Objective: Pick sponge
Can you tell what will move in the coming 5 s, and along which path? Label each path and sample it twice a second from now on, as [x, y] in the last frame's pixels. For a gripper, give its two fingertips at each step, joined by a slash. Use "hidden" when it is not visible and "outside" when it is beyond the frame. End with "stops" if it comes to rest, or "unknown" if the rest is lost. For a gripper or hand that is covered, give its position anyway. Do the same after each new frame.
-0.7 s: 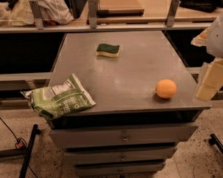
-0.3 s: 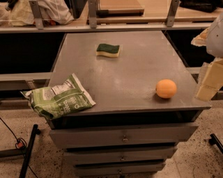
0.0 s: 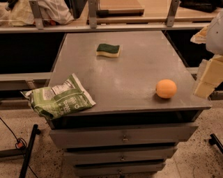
robot gripper with cream fingers: [196, 97]/[191, 40] [179, 73]/[189, 24] [161, 55]/[184, 14] [152, 49]/[177, 11] [143, 49]/[168, 13] [135, 53]/[158, 17] [122, 57]/[143, 23] [107, 61]/[129, 31] [93, 64]/[116, 34] [83, 65]/[108, 35] [91, 64]/[114, 37]

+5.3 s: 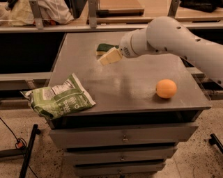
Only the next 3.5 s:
green and yellow sponge: [108, 50] [108, 50] [108, 50] [108, 50] [108, 50] [106, 51] [104, 48] [104, 44]
robot gripper with cream fingers: [99, 63]/[122, 38] [103, 61]/[125, 39] [105, 60]/[125, 39] [102, 60]/[123, 38] [101, 61]/[120, 41] [100, 62]/[116, 45] [103, 55]/[113, 44] [106, 50]/[112, 42]

